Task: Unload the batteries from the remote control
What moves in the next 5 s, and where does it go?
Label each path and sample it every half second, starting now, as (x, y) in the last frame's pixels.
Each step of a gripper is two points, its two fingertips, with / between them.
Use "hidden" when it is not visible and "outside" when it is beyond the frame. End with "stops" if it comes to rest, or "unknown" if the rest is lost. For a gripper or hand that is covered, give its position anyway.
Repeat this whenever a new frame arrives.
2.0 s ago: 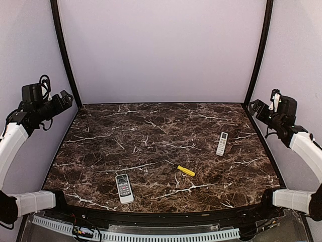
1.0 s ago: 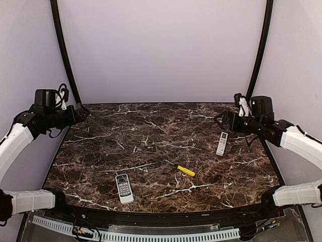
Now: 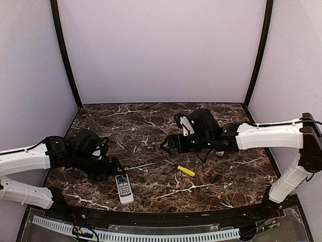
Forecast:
wide white remote control with grey keypad: (124, 189) (124, 189) (124, 189) (124, 189) (128, 189) (128, 189) (128, 189) (128, 188) (132, 184) (136, 153) (137, 139)
robot's left gripper: (108, 179)/(125, 172) (113, 186)/(132, 180) (114, 185)/(134, 181) (116, 186)/(136, 183) (124, 180)/(144, 178) (118, 181)/(139, 184) (122, 182)/(137, 185) (124, 183)/(136, 184) (127, 177)/(140, 176) (131, 148)/(141, 142) (130, 130)/(137, 122)
robot's right gripper: (161, 146)/(178, 144) (183, 133)/(201, 133) (191, 133)/(209, 133) (194, 132)/(213, 132) (195, 133)/(214, 134) (197, 133)/(216, 135) (200, 134)/(218, 137) (199, 133)/(218, 136) (199, 133)/(217, 136) (191, 128)/(208, 129) (164, 128)/(180, 123)

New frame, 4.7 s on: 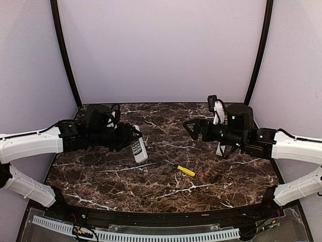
wide white remote control with grey keypad: (138, 144) (136, 136) (135, 130) (134, 129) (137, 127) (142, 125) (137, 126) (134, 129) (133, 132) (132, 131) (127, 125)
small white battery cover: hidden hidden hidden hidden hidden hidden hidden (148, 134) (148, 136) (147, 136) (143, 128)
robot's left gripper: (133, 141)/(141, 134) (129, 128)/(136, 120) (129, 127)/(136, 119) (129, 127)/(135, 118) (124, 130)/(135, 117) (113, 123)/(124, 105) (126, 132)/(134, 119) (126, 131)/(130, 123) (127, 130)/(129, 125) (125, 132)/(126, 128) (120, 124)/(121, 120)
robot's right gripper: (184, 124)/(201, 124) (154, 133)/(170, 127) (139, 138)/(151, 132) (138, 138)/(144, 135) (140, 136)/(143, 135) (151, 134)/(154, 131) (145, 133)/(147, 129) (144, 135)/(145, 131) (142, 139)/(145, 129) (138, 146)/(147, 122) (144, 143)/(160, 116)

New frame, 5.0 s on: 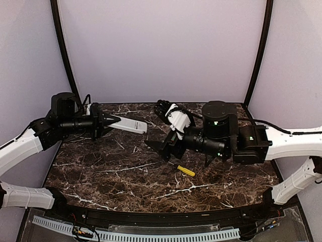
wide white remote control with grey keypad: (127, 124) (128, 120) (127, 119) (126, 120) (125, 120) (125, 121) (126, 122) (126, 122) (123, 122) (120, 122) (120, 121)
small white battery cover: (142, 128) (144, 123) (144, 121) (143, 123) (142, 123) (142, 123) (143, 125) (144, 124) (146, 124) (153, 120) (168, 116)
robot's left gripper: (119, 124)/(120, 120) (120, 119)/(120, 115) (120, 119)/(119, 116) (118, 119)/(117, 117) (118, 119)/(117, 117) (117, 118)/(116, 116) (117, 119)/(117, 118) (117, 120)/(117, 118) (116, 120)/(115, 118) (114, 120)/(114, 118) (113, 116)/(113, 114)
robot's right gripper: (145, 141)/(163, 115) (161, 118)/(172, 118) (151, 122)/(157, 125) (144, 120)/(149, 123) (140, 124)/(142, 125) (141, 124)/(142, 125) (142, 125)/(143, 127) (142, 126)/(144, 127) (145, 125)/(146, 126) (148, 124)/(149, 125) (165, 109)/(166, 109)

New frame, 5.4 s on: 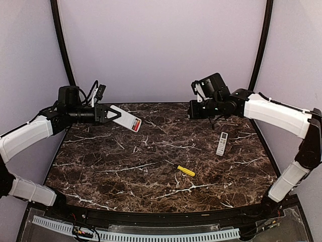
wide white remote control with grey keypad: (124, 118) (119, 116) (118, 116) (118, 116) (122, 118) (136, 136) (146, 154) (150, 162) (150, 165) stops
small white battery cover: (190, 111) hidden hidden (202, 134) (202, 134) (202, 134) hidden hidden hidden hidden hidden
robot's left gripper: (119, 115)/(120, 114) (114, 112)/(116, 112) (114, 112)/(115, 112) (114, 113)/(116, 113) (117, 115)/(118, 115) (138, 137)/(139, 136) (144, 154)/(146, 153) (147, 158)/(150, 158) (140, 154)/(149, 155) (128, 134)/(141, 136) (117, 117)/(129, 115)
robot's right gripper: (189, 112)/(190, 112) (204, 125)/(206, 125) (205, 127)/(206, 127) (198, 128)/(206, 127) (187, 120)/(200, 119) (164, 130)/(178, 122) (164, 141)/(177, 134) (167, 148)/(181, 142) (169, 150)/(183, 143) (176, 155)/(189, 149) (183, 171)/(194, 166)

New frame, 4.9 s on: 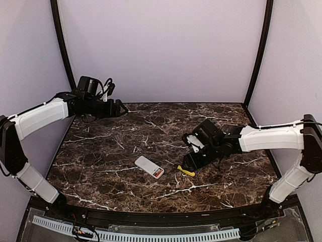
yellow-handled screwdriver: (182, 168) (182, 168) (182, 168) (182, 163) (172, 130) (165, 129) (161, 131) (158, 126) (155, 121) (148, 106) (147, 103)
robot's left gripper: (116, 113)/(128, 111) (118, 118)/(130, 116) (119, 118)/(130, 115) (119, 117)/(130, 114) (131, 111)/(136, 104) (145, 124)/(149, 116) (147, 121)/(149, 117) (148, 119)/(148, 118) (145, 112)/(145, 112) (131, 97)/(131, 96) (128, 94)/(128, 94)
robot's right gripper: (182, 168)/(193, 162) (185, 173)/(194, 168) (187, 176)/(194, 171) (189, 172)/(192, 171) (179, 138)/(181, 136) (173, 141)/(175, 139) (169, 142)/(171, 140) (167, 143)/(170, 141) (159, 140)/(176, 129) (155, 111)/(163, 113) (153, 108)/(156, 110)

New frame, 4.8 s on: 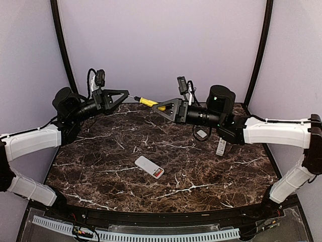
yellow-handled screwdriver: (147, 102) (146, 104) (146, 105) (150, 104) (163, 104) (182, 109) (183, 109) (184, 110) (183, 110) stops
robot's left gripper: (128, 93)/(128, 93) (129, 96)/(129, 96) (128, 96)/(128, 96) (129, 98)/(129, 97) (129, 116)/(135, 118) (147, 138)/(154, 140) (147, 153)/(154, 156) (146, 156)/(154, 160) (147, 163)/(154, 169) (145, 168)/(153, 176) (142, 169)/(151, 179)
robot's right gripper: (153, 108)/(158, 111) (152, 106)/(155, 108) (151, 107)/(153, 109) (151, 108)/(152, 109) (171, 101)/(173, 102) (184, 110)/(187, 111) (187, 111)/(189, 112) (186, 112)/(188, 113) stops

